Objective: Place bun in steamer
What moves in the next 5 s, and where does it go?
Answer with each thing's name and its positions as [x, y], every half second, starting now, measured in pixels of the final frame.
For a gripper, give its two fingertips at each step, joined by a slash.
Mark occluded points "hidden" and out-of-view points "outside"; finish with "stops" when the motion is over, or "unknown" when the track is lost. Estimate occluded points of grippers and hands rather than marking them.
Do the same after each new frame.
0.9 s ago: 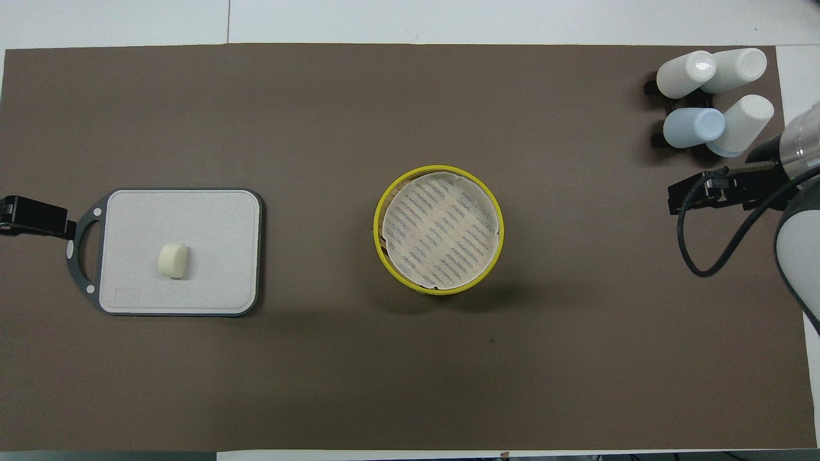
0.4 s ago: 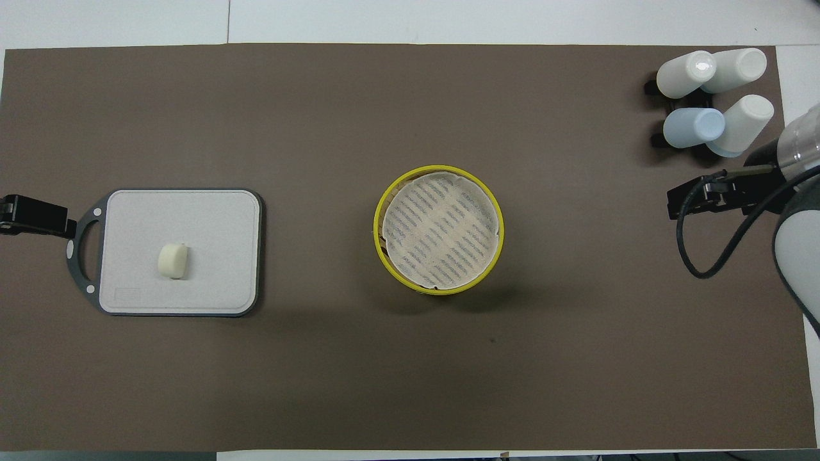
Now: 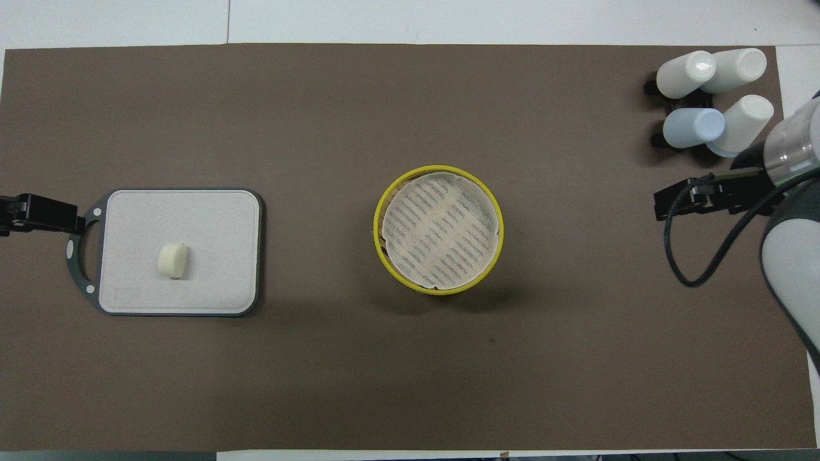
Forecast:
small white bun: [173, 261] [173, 261] [173, 261] [177, 260] [166, 216] [291, 207] hidden hidden [414, 242] hidden hidden
yellow-rimmed steamer lid: [439, 229] [439, 229] [439, 229] [439, 229] [458, 227] [615, 184] [657, 173] [655, 174] [637, 176] [517, 202] [451, 221]
robot's left gripper: [93, 230]/[26, 232] [166, 253]/[114, 251] [195, 263]/[161, 260] [177, 255]/[170, 255] [171, 208]/[163, 209] [262, 191]/[254, 193] [433, 238]/[423, 241] [441, 233]/[410, 244] [313, 208]/[257, 230] [95, 219]/[26, 228] [87, 229]/[17, 233]
robot's right gripper: [650, 202]/[584, 210] [400, 213]/[347, 215] [389, 224]/[345, 226] [377, 237]/[372, 237] [394, 232]/[389, 232] [551, 188]/[546, 188] [573, 188]/[569, 189] [573, 189]/[568, 190] [561, 184]/[556, 185] [395, 221]/[390, 222] [395, 221]/[390, 221]

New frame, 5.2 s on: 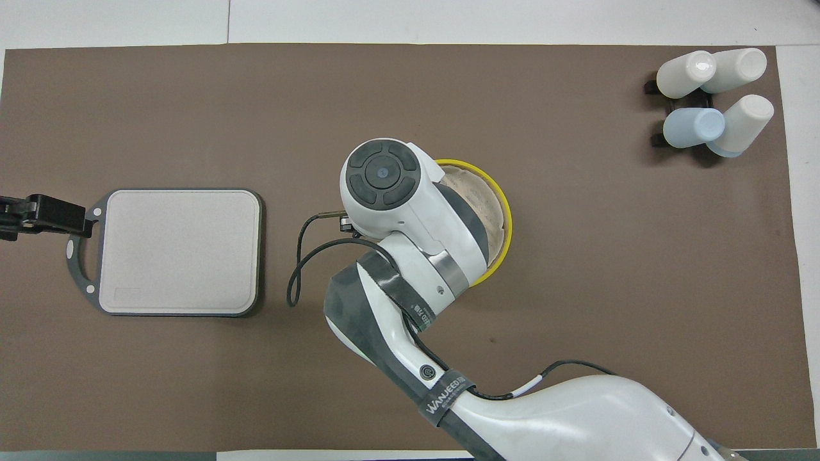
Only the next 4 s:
robot's right gripper: [381, 232]/[376, 232] [378, 231]/[374, 231] [378, 229]/[369, 229] [406, 227]/[357, 228] [558, 216]/[495, 212] [682, 218]/[614, 217] [704, 221]/[637, 223] [723, 195]/[658, 199] [721, 197]/[656, 200]

